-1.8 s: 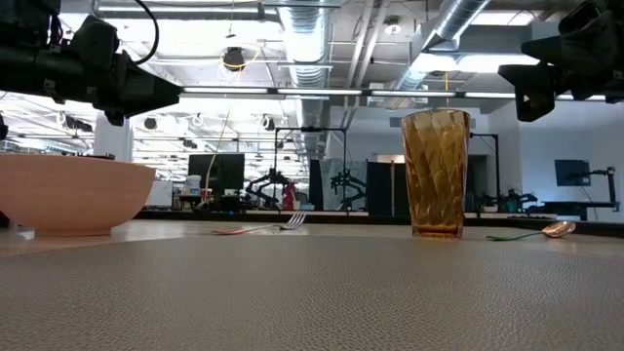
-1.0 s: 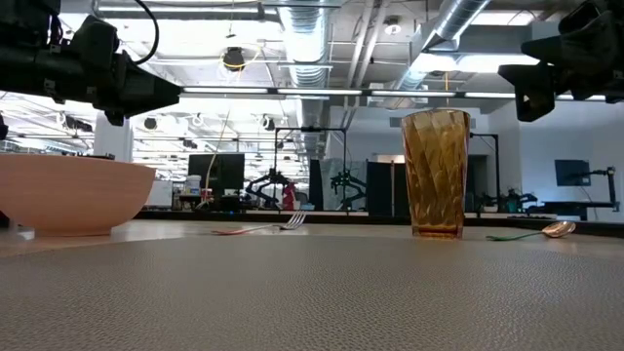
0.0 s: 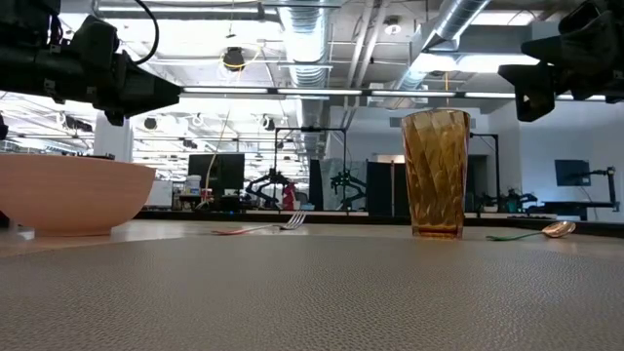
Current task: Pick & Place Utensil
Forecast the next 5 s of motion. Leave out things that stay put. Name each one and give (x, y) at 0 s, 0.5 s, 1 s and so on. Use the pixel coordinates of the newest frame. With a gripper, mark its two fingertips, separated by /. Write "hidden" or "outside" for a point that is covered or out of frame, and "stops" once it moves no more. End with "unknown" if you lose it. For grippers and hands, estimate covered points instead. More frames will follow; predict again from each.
pink ribbed bowl: (70, 193) (70, 193) (70, 193) (70, 193) (70, 193) (70, 193) (70, 193) (70, 193) (71, 193) (73, 193) (105, 176)
left gripper: (179, 99)/(183, 90) (179, 99)/(183, 90) (179, 99)/(183, 90) (180, 93)/(181, 82) (180, 86)/(178, 73) (187, 63)/(182, 47) (196, 62)/(193, 48) (146, 104)/(144, 92) (129, 130)/(129, 123) (112, 157)/(114, 153) (117, 151)/(119, 151)
right gripper: (498, 70)/(521, 48) (498, 70)/(521, 48) (498, 70)/(521, 48) (498, 70)/(521, 48) (498, 70)/(521, 48) (499, 55)/(522, 33) (501, 26)/(525, 3) (492, 39)/(510, 13) stops

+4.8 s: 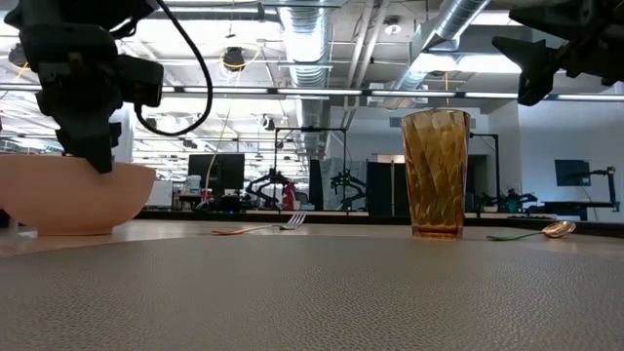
pink ribbed bowl: (73, 193) (154, 150) (235, 107) (278, 101) (305, 118) (321, 130) (303, 137) (289, 142) stops
left gripper: (101, 173)/(105, 172) (140, 119)/(139, 120) (179, 65)/(172, 68) (172, 40)/(159, 44) (159, 29)/(144, 31) (175, 18)/(160, 14) outside outside (173, 97)/(153, 80) (208, 167)/(189, 159) (239, 209)/(222, 209)

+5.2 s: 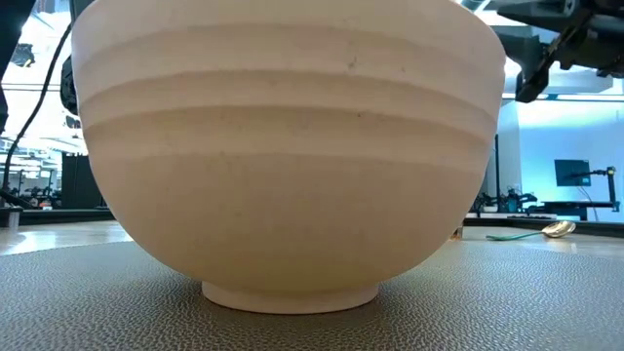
left gripper: (250, 222)/(234, 224) (250, 229)/(245, 230) (222, 186)/(217, 186) (195, 129)/(190, 129) (179, 48)/(174, 46) (176, 37)/(170, 35) (171, 68)/(165, 66) (154, 105)/(146, 103) (168, 83)/(137, 66) (166, 49)/(135, 31) outside
right gripper: (482, 35)/(497, 11) (424, 29)/(429, 5) (419, 24)/(424, 2) (414, 20)/(419, 0) (414, 20)/(419, 0) (414, 20)/(419, 0) (414, 20)/(419, 0) (414, 20)/(419, 0) (414, 20)/(419, 0) (414, 20)/(419, 0) (416, 24)/(421, 4)

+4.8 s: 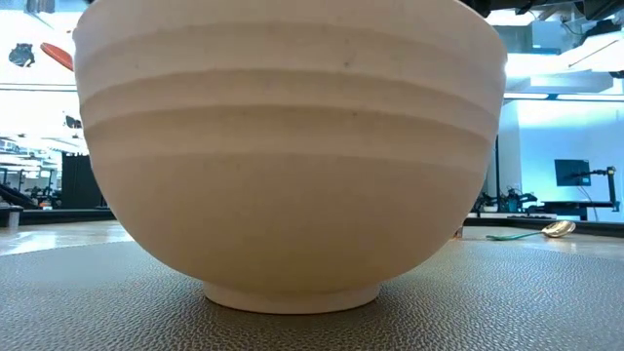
gold spoon with green handle: (533, 232) (533, 232) (533, 232) (533, 232) (533, 232) (539, 233) (554, 236) (551, 205) (527, 115) hidden hidden
right gripper: (414, 20)/(419, 0) (418, 32)/(424, 10) (486, 128)/(493, 118) (524, 189)/(535, 190) (532, 218)/(541, 224) (537, 233)/(542, 240) (545, 237)/(548, 240) (540, 203)/(543, 205) (497, 109)/(501, 111) outside outside

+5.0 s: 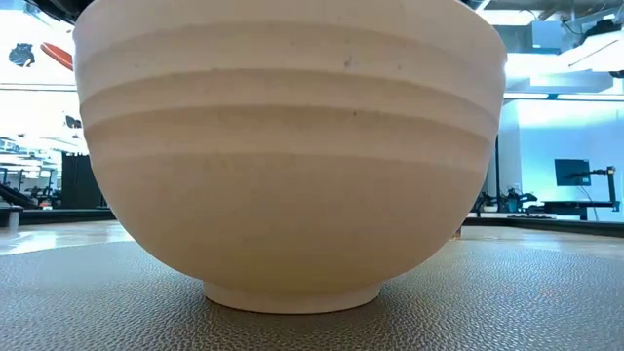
fork with red handle: (180, 129) (180, 129) (180, 129) (187, 129) (192, 129) stops
right gripper: outside (375, 73)/(381, 71) (379, 85)/(387, 82) (384, 92)/(413, 83) (377, 69)/(415, 56) (372, 75)/(418, 64) (381, 109)/(439, 102) (392, 143)/(460, 140) (401, 164)/(468, 164) (406, 161)/(467, 161) (411, 135)/(474, 135)

